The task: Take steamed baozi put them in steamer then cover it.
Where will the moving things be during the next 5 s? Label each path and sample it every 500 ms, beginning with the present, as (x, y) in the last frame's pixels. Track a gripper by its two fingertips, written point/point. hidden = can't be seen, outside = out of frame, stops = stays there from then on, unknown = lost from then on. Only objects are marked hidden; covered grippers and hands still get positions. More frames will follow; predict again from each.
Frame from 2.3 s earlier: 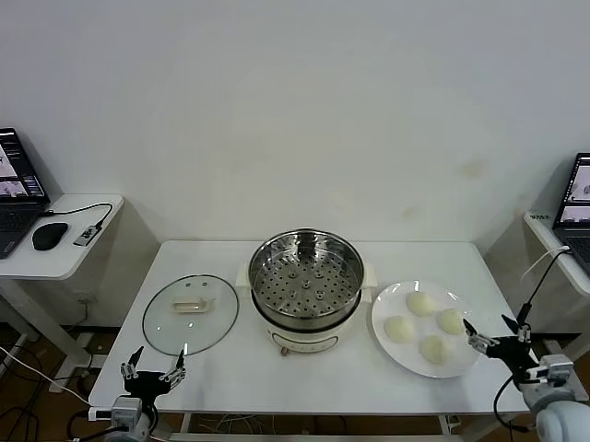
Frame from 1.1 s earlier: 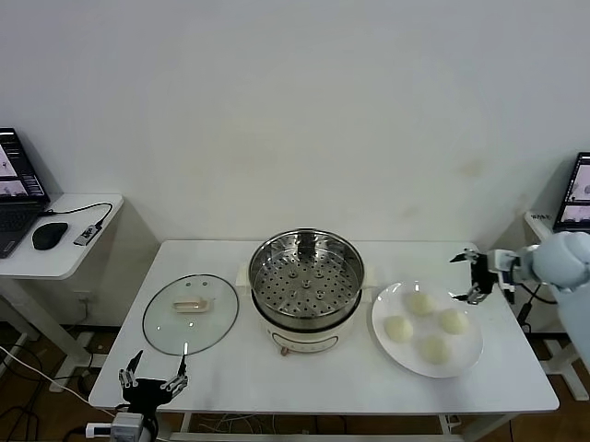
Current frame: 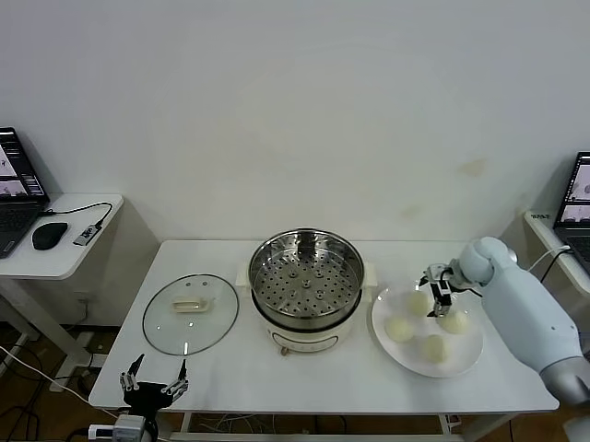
white baozi: (420, 303) (421, 303) (423, 301) (416, 283) (379, 242) (328, 225) (310, 235) (302, 244) (301, 249) (301, 253) (301, 256)
robot's left gripper: (146, 353)/(187, 358) (148, 353)/(188, 358) (148, 355)/(189, 360) (146, 353)/(186, 358) (132, 350)/(174, 353) (128, 354)/(171, 358) (126, 353)/(169, 356) (126, 354)/(169, 356) (129, 353)/(172, 356) stops
robot's right gripper: (417, 288)/(424, 317) (417, 290)/(423, 318) (420, 292)/(423, 312) (408, 265)/(412, 285) (351, 214)/(359, 235) (306, 224)/(325, 239) (294, 237)/(317, 244) (289, 249)/(311, 255) (289, 255)/(311, 261) (286, 250)/(315, 259) (300, 217)/(328, 236)

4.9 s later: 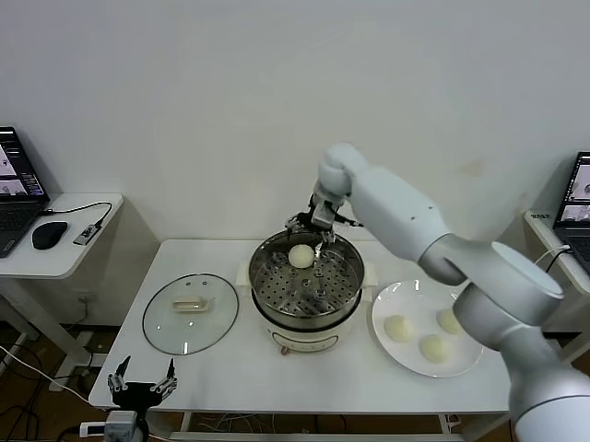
white baozi: (399, 329) (399, 329) (399, 329) (399, 329) (399, 329) (399, 329) (399, 329) (400, 327) (399, 306) (377, 264) (325, 246)
robot's left gripper: (132, 353)/(174, 356) (141, 348)/(182, 353) (147, 351)/(189, 355) (148, 356)/(189, 361) (148, 357)/(189, 363) (147, 358)/(188, 363) (149, 359)/(189, 364) (150, 360)/(190, 365) (153, 353)/(193, 359) (150, 349)/(190, 354) (148, 349)/(189, 354)
robot's right gripper: (293, 227)/(322, 244) (360, 200)/(376, 232) (416, 254)/(424, 287) (417, 296)/(425, 328) (405, 313)/(412, 344) (398, 314)/(406, 345) (395, 315)/(402, 345) (395, 319)/(399, 340) (399, 290)/(403, 311) (361, 237)/(366, 259) (302, 240)/(307, 262)

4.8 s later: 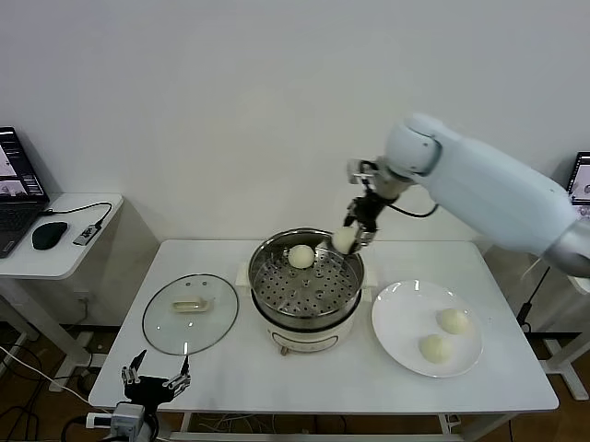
white baozi: (346, 239) (294, 256) (273, 277) (275, 280) stops
robot's left gripper: (148, 348)/(189, 354) (147, 348)/(189, 353) (150, 348)/(191, 353) (152, 348)/(193, 353) (153, 349)/(194, 354) (152, 352)/(194, 357) (152, 350)/(194, 355) (154, 355)/(196, 360) (152, 356)/(193, 361) (155, 357)/(196, 362) (157, 359)/(197, 364)
robot's right gripper: (323, 234)/(328, 256) (279, 255)/(285, 277) (268, 274)/(273, 294) (272, 274)/(276, 295) (272, 266)/(276, 294) (302, 235)/(307, 266) (391, 240)/(399, 274) (439, 288)/(449, 323) (447, 318)/(458, 352) (438, 333)/(448, 365) (432, 335)/(442, 367)

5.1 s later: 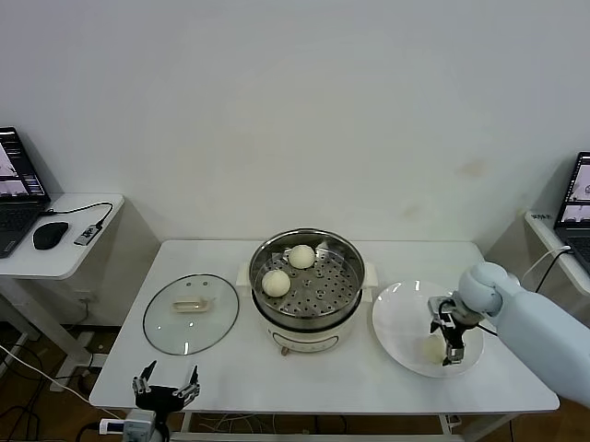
white baozi: (435, 348) (436, 348) (438, 338) (412, 294) (368, 262) (339, 266) (323, 276) (310, 290) (306, 300) stops
robot's left gripper: (158, 359)/(198, 364) (161, 359)/(201, 364) (162, 357)/(202, 362) (159, 353)/(199, 357) (155, 352)/(195, 355) stops
robot's right gripper: (433, 334)/(443, 366) (430, 337)/(438, 364) (434, 326)/(440, 348) (397, 267)/(404, 289) (344, 255)/(362, 273) (318, 266)/(342, 274) (304, 282)/(329, 283) (294, 301)/(319, 300) (290, 310)/(316, 309) (284, 298)/(319, 299) (317, 237)/(350, 256)

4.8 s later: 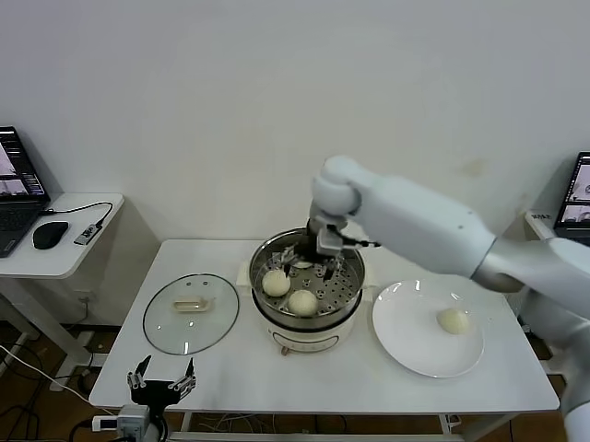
white baozi: (453, 320) (453, 320) (453, 320) (453, 320) (453, 320) (453, 320) (453, 320) (454, 320) (446, 303) (414, 264) (369, 241)
robot's left gripper: (152, 353)/(193, 355) (154, 347)/(195, 350) (159, 348)/(199, 353) (160, 355)/(200, 359) (158, 360)/(198, 365) (161, 362)/(200, 366) (161, 363)/(200, 367) (162, 362)/(201, 366) (165, 358)/(204, 363) (161, 351)/(200, 356) (158, 346)/(197, 351)
robot's right gripper: (293, 265)/(329, 275) (367, 220)/(388, 251) (438, 243)/(446, 276) (453, 278)/(459, 309) (448, 299)/(457, 328) (447, 306)/(455, 336) (445, 307)/(454, 336) (447, 312)/(453, 332) (443, 300)/(446, 314) (402, 251)/(405, 265) (356, 234)/(360, 248)

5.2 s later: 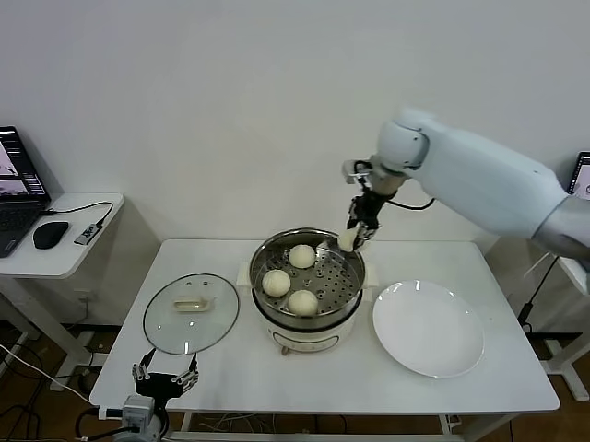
white baozi: (351, 239) (340, 257) (338, 270) (339, 276) stops
robot's left gripper: (157, 346)/(197, 351) (159, 345)/(199, 350) (161, 346)/(200, 351) (163, 347)/(202, 352) (162, 346)/(202, 351) (166, 337)/(205, 341) (157, 319)/(198, 322) (150, 296)/(189, 308) (170, 279)/(193, 298) (179, 288)/(191, 310) (176, 285)/(186, 308)
robot's right gripper: (344, 239)/(348, 253) (334, 257)/(339, 271) (334, 270)/(339, 283) (333, 264)/(342, 289) (341, 247)/(350, 277) (352, 199)/(346, 232) (418, 172)/(389, 198) (464, 241)/(430, 249) (472, 276)/(437, 279) (477, 287)/(442, 290) (480, 292)/(443, 294)

